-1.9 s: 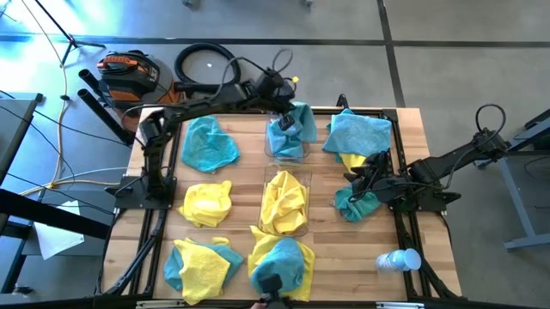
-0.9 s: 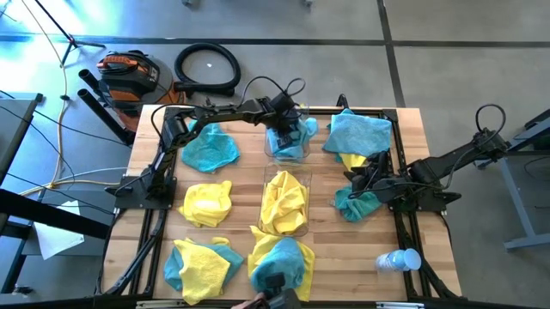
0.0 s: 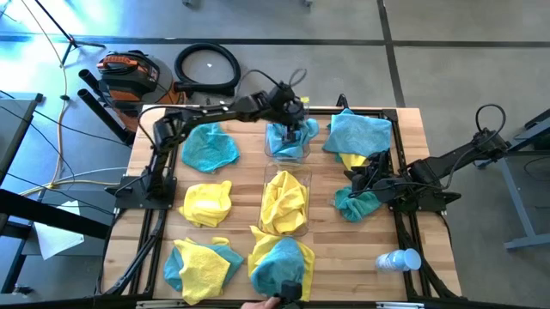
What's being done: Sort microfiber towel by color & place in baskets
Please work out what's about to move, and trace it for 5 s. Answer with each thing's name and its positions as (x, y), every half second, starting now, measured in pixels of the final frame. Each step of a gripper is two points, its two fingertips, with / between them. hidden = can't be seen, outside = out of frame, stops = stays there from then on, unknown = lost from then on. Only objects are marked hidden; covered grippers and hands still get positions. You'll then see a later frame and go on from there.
yellow microfiber towel: (201, 270) (201, 270) (201, 270) (201, 270) (201, 270) (201, 270) (201, 270) (199, 272) (208, 253) (230, 215) (274, 194)
robot's left gripper: (304, 122)/(304, 127) (293, 132)/(293, 136) (290, 116)/(291, 120) (271, 141)/(273, 145) (236, 177)/(240, 182) (213, 205)/(216, 210) (201, 244)/(202, 250) (197, 256)/(197, 261) (194, 255)/(194, 255) (227, 204)/(227, 204) (272, 176)/(272, 176)

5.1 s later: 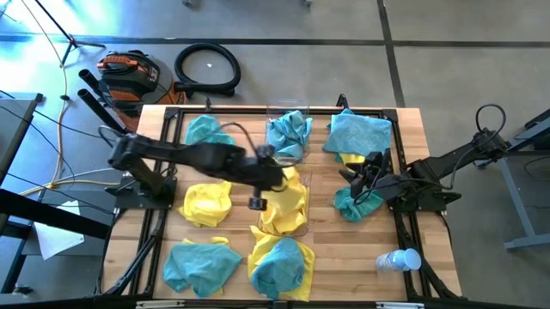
yellow microfiber towel: (283, 191) (284, 204) stops
robot's left gripper: (280, 182)/(280, 182) (290, 203)/(290, 203) (289, 202)/(289, 206) (291, 184)/(291, 191) (288, 187)/(288, 193) (281, 190)/(282, 195) (286, 181)/(287, 187) (262, 181)/(263, 187) (232, 191)/(233, 198) (223, 197)/(223, 203) (221, 201)/(221, 208)
robot's right gripper: (339, 171)/(345, 165) (340, 174)/(346, 168) (340, 179)/(346, 172) (341, 179)/(346, 172) (341, 179)/(346, 172) (341, 179)/(346, 172) (340, 181)/(345, 174) (320, 196)/(324, 188) (300, 236)/(304, 223) (282, 263)/(284, 250) (284, 269)/(286, 259)

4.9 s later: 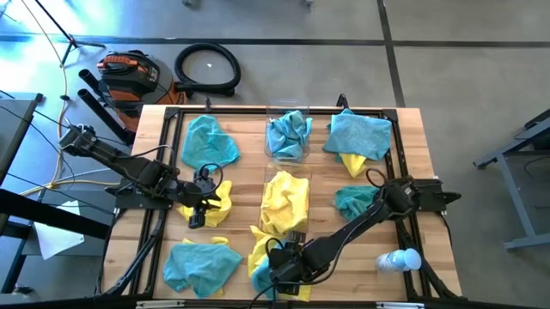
blue microfiber towel: (277, 269) (278, 270) (286, 202) (290, 144) (288, 139) stops
robot's left gripper: (221, 201)/(221, 208) (221, 200)/(221, 206) (225, 192)/(226, 199) (227, 173)/(229, 179) (226, 159)/(229, 164) (224, 155)/(228, 159) (224, 153)/(228, 157) (223, 153)/(227, 157) (224, 153)/(228, 158) (223, 155)/(227, 159) (224, 158)/(227, 163)
robot's right gripper: (284, 269)/(286, 256) (289, 262)/(289, 261) (301, 194)/(301, 194) (306, 131)/(306, 130) (290, 128)/(290, 128) (283, 143)/(283, 141) (283, 141)/(286, 134) (286, 128)/(290, 120) (284, 137)/(288, 130) (281, 136)/(286, 129) (282, 127)/(288, 121)

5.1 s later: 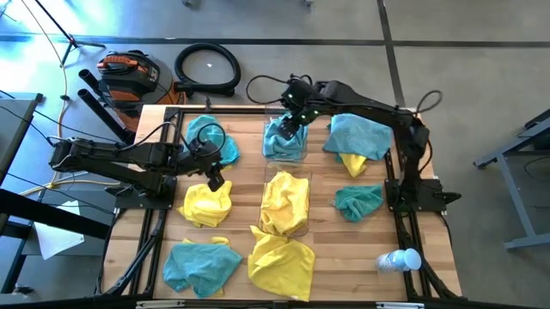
teal microfiber towel: (357, 202) (357, 202) (357, 202) (357, 201) (352, 194) (338, 177) (324, 160) (289, 130) (282, 128) (285, 134) (285, 134)
robot's left gripper: (223, 159)/(226, 165) (222, 160)/(224, 166) (222, 162)/(224, 167) (222, 162)/(224, 167) (223, 164)/(225, 169) (223, 164)/(225, 169) (226, 161)/(228, 167) (230, 149)/(234, 154) (230, 146)/(234, 150) stops
robot's right gripper: (285, 127)/(292, 121) (309, 146)/(318, 139) (322, 189)/(332, 185) (347, 212)/(358, 212) (348, 209)/(358, 210) (349, 210)/(350, 210) (335, 172)/(336, 171) (306, 120)/(306, 120) (291, 123)/(291, 123) (281, 134)/(284, 129) (281, 119)/(285, 111)

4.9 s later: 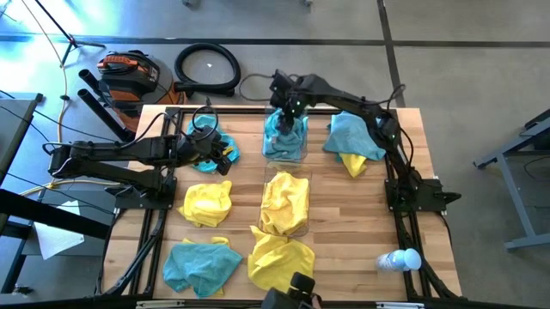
yellow microfiber towel: (206, 203) (206, 203) (206, 203) (206, 203) (206, 203) (206, 203) (219, 195) (240, 182) (260, 169) (292, 173) (288, 184)
robot's left gripper: (229, 144)/(233, 149) (229, 145)/(233, 149) (229, 145)/(233, 149) (226, 147)/(230, 151) (219, 159)/(222, 164) (209, 179)/(212, 184) (209, 199)/(212, 204) (222, 199)/(222, 199) (254, 171)/(254, 171) (288, 175)/(288, 175) (293, 185)/(293, 185)
robot's right gripper: (282, 124)/(286, 116) (280, 128)/(284, 121) (284, 138)/(288, 131) (285, 123)/(290, 116) (305, 134)/(312, 127) (322, 182)/(331, 179) (334, 199)/(341, 194) (351, 215)/(358, 206) (350, 227)/(355, 219) stops

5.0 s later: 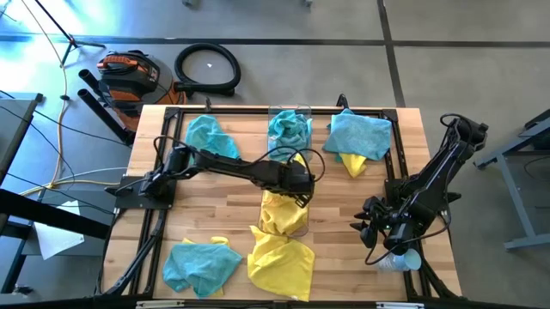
robot's left gripper: (293, 185)/(293, 185) (289, 182)/(294, 185) (292, 167)/(298, 171) (289, 181)/(295, 183) (288, 183)/(294, 185) (289, 181)/(295, 184) (282, 181)/(285, 188) (272, 185)/(272, 192) (270, 185)/(270, 191) (274, 173)/(274, 180) (287, 188)/(288, 194)
robot's right gripper: (351, 225)/(354, 217) (351, 225)/(354, 217) (351, 225)/(354, 217) (350, 225)/(354, 218) (351, 225)/(354, 217) (351, 225)/(355, 217) (351, 225)/(354, 217) (348, 220)/(352, 214) (344, 212)/(349, 208) (342, 207)/(348, 204) (344, 211)/(350, 206)

